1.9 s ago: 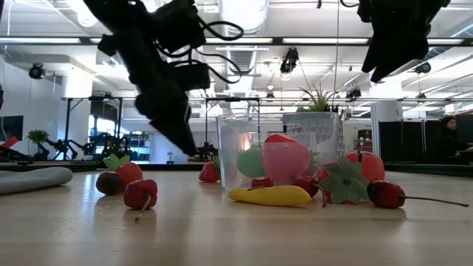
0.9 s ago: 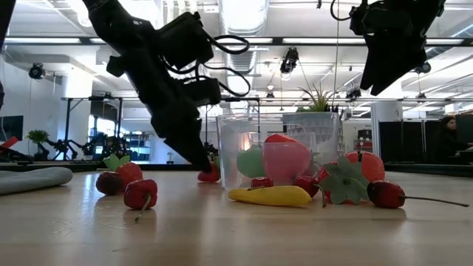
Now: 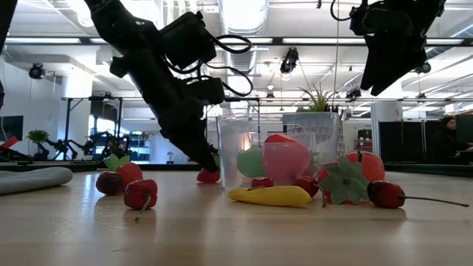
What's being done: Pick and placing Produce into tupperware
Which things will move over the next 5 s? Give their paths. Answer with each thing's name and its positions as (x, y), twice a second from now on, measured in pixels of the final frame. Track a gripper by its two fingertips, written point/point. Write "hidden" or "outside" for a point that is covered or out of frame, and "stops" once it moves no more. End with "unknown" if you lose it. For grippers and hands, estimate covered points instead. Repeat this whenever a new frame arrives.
small red strawberry: (209, 171) (209, 171) (208, 159) (227, 134) (259, 106) (259, 107) (259, 176) hidden hidden hidden hidden
robot's left gripper: (213, 168)/(215, 169) (212, 169)/(214, 170) (208, 163)/(209, 164) (224, 110)/(227, 109) (256, 106)/(260, 104) (255, 108)/(261, 106) (238, 113)/(242, 114) (214, 132)/(212, 136) (227, 135)/(225, 139) (229, 152)/(226, 155) (234, 164)/(231, 167)

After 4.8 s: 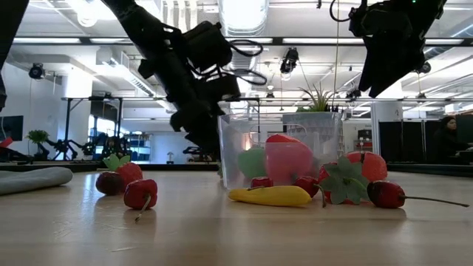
small red strawberry: (226, 172) (226, 172) (225, 172) (225, 172) (225, 172) (225, 172) (225, 172) (225, 172) (229, 165) (219, 131) (245, 116)
robot's left gripper: (232, 158)/(229, 161) (232, 167)/(229, 170) (223, 174)/(219, 178) (226, 172)/(224, 174) (228, 171)/(226, 173) (227, 171)/(226, 174) (226, 172)/(225, 174) (226, 172)/(224, 174) (230, 165)/(229, 166) (218, 131)/(217, 132) (241, 87)/(242, 85)
robot's right gripper: (361, 92)/(370, 97) (360, 91)/(369, 96) (359, 91)/(369, 96) (359, 91)/(368, 96) (359, 90)/(368, 96) (357, 90)/(367, 96) (357, 90)/(366, 95) (357, 90)/(366, 95) (357, 90)/(366, 95) (358, 90)/(367, 95) (375, 93)/(381, 102)

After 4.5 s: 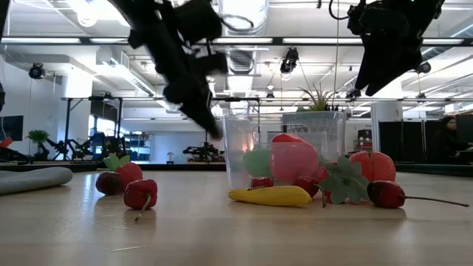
small red strawberry: (219, 131) (245, 116) (260, 106) hidden hidden hidden hidden hidden hidden hidden hidden
green lime: (259, 163) (259, 163) (259, 163) (259, 163) (259, 163) (259, 163) (259, 163) (259, 163) (259, 163) (258, 163) (250, 164)
robot's left gripper: (218, 131)/(217, 132) (241, 87)/(242, 85) (256, 104)/(264, 93) (245, 96)/(252, 81) (178, 127)/(174, 122) (178, 117)/(174, 119) (193, 97)/(195, 91) (201, 122)/(206, 119) (214, 131)/(221, 128) (215, 133)/(222, 127) (213, 136)/(220, 127)
robot's right gripper: (358, 90)/(367, 95) (375, 93)/(381, 102) (392, 87)/(397, 99) (406, 64)/(404, 87) (418, 10)/(416, 55) (403, 110)/(434, 133) (381, 110)/(413, 122) (372, 138)/(384, 140) (359, 147)/(359, 147) (334, 162)/(334, 162) (320, 158)/(320, 158)

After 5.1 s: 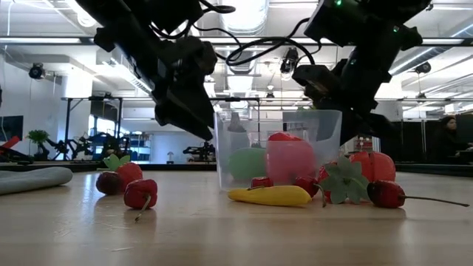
clear plastic container: (278, 151) (271, 151) (264, 151) stops
red tomato: (371, 170) (371, 170) (371, 170) (371, 170) (371, 170) (373, 170) (371, 170) (367, 171) (373, 163) (375, 145) (377, 127)
large red fruit: (290, 159) (285, 159) (280, 159) stops
robot's left gripper: (212, 136)/(219, 126) (193, 147)/(198, 140) (195, 120)/(201, 111) (195, 113)/(197, 106) (196, 111)/(195, 105) stops
robot's right gripper: (317, 157)/(317, 157) (316, 153)/(316, 153) (329, 132)/(335, 136) (381, 111)/(405, 125) (383, 121)/(429, 143) (349, 137)/(404, 161) (336, 162)/(384, 179) (342, 174)/(391, 190) (347, 173)/(394, 186) (349, 172)/(389, 184) (356, 130)/(392, 135)

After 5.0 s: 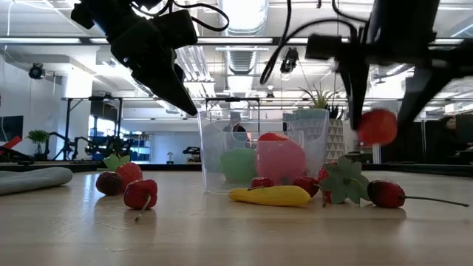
red tomato: (377, 127) (329, 122) (281, 116) hidden hidden hidden hidden hidden hidden hidden hidden
dark red cherry: (109, 183) (109, 183) (109, 183) (109, 183) (109, 183) (109, 183) (109, 183) (109, 183) (75, 184) (41, 185) (7, 185)
robot's left gripper: (196, 112)/(193, 107) (196, 111)/(193, 107) (172, 135)/(167, 132) (157, 130)/(151, 123) (143, 130)/(120, 124) (146, 149)/(122, 149) (149, 147)/(128, 145) (142, 166)/(119, 166) (149, 174)/(128, 175) (141, 181)/(118, 184) (140, 182)/(121, 184)
robot's right gripper: (356, 130)/(392, 135) (271, 79)/(297, 92) (261, 86)/(286, 98) (258, 85)/(297, 103) (283, 80)/(312, 97) (304, 93)/(331, 102) (311, 102)/(338, 110) (316, 108)/(342, 114) (318, 111)/(343, 116) stops

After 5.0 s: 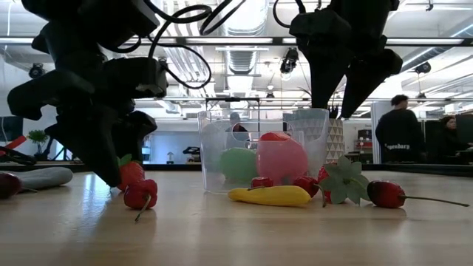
strawberry with green leaves: (129, 174) (130, 173) (146, 159) (184, 121) (200, 136) (216, 152) (227, 166) (228, 172) stops
robot's left gripper: (140, 182)/(121, 184) (141, 181)/(125, 183) (153, 169)/(143, 169) (191, 110)/(188, 108) (219, 99)/(216, 97) (229, 109)/(228, 104) (228, 113)/(228, 105) (158, 95)/(147, 84) (67, 109)/(19, 96) (56, 117)/(14, 101) (60, 116)/(24, 99)
robot's right gripper: (318, 112)/(343, 117) (318, 112)/(343, 117) (318, 112)/(343, 117) (331, 92)/(357, 98) (365, 69)/(403, 73) (366, 70)/(403, 74) (366, 70)/(403, 74) (362, 71)/(396, 76) (360, 78)/(391, 82) (308, 89)/(339, 97) (253, 108)/(278, 121)

